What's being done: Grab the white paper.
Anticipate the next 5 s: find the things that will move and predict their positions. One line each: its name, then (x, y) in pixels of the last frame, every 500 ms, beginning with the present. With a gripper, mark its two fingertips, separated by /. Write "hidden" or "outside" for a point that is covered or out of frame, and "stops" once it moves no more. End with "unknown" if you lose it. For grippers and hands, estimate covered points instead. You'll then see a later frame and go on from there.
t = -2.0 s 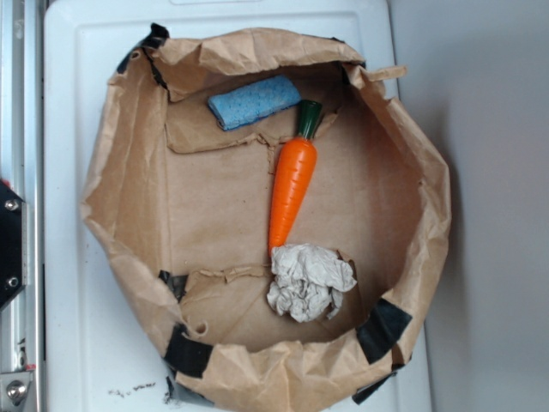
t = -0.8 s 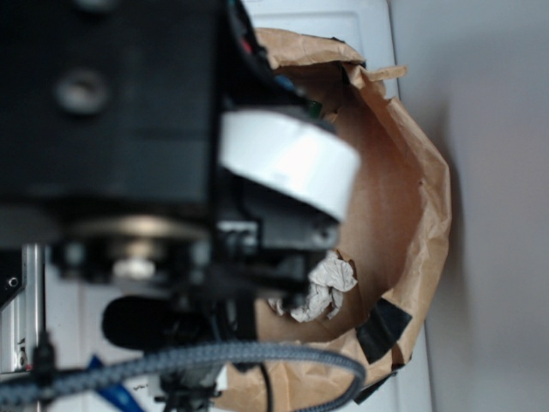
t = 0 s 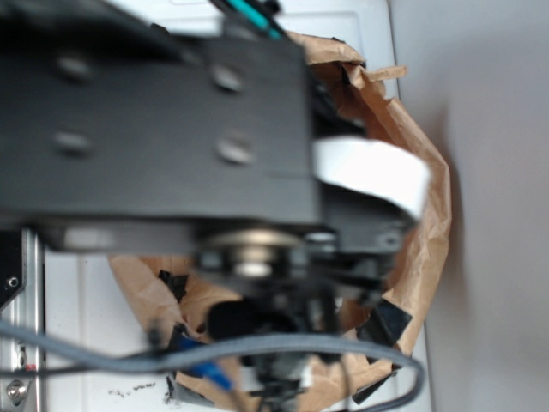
crumpled white paper: hidden (310, 282) hidden hidden (305, 280) (305, 280) (305, 280) (305, 280) (304, 285) (301, 291) (301, 291)
black robot gripper: (274, 335)/(274, 189) (311, 327)/(306, 215) (313, 330)/(298, 240) (318, 316)/(307, 255) (326, 305)/(317, 223) (315, 269)/(303, 159) (304, 300)/(296, 189) (317, 323)/(312, 225) (304, 319)/(305, 245) (311, 308)/(308, 238) (336, 296)/(312, 206)

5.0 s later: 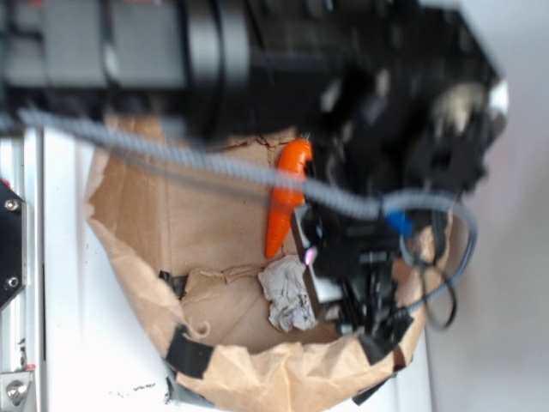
crumpled white paper: (301, 291) (301, 291) (301, 291) (301, 291) (301, 291) (301, 291) (301, 291) (306, 298) (311, 305) (313, 310) (314, 314)
black robot gripper: (336, 296)/(312, 206) (341, 285)/(315, 178) (341, 318)/(311, 207) (337, 332)/(305, 227) (330, 333)/(294, 233) (324, 332)/(274, 225) (323, 316)/(262, 219) (327, 324)/(276, 239) (332, 332)/(290, 258) (328, 331)/(296, 261) (319, 324)/(297, 253)

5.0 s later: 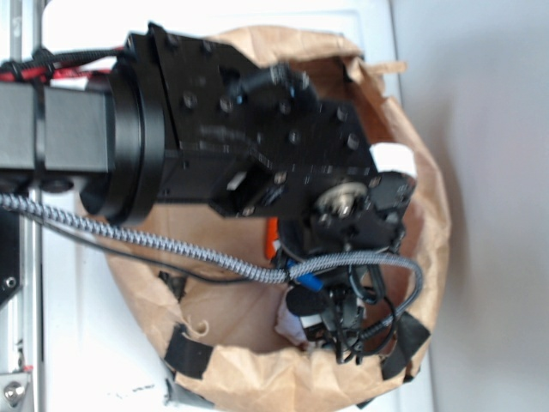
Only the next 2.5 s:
orange toy carrot: (291, 179) (291, 179) (291, 179) (291, 179) (283, 175) (280, 173)
black robot gripper: (319, 324)/(297, 253) (329, 312)/(296, 230) (336, 317)/(297, 232) (331, 333)/(297, 253) (333, 342)/(305, 266) (336, 342)/(314, 274)

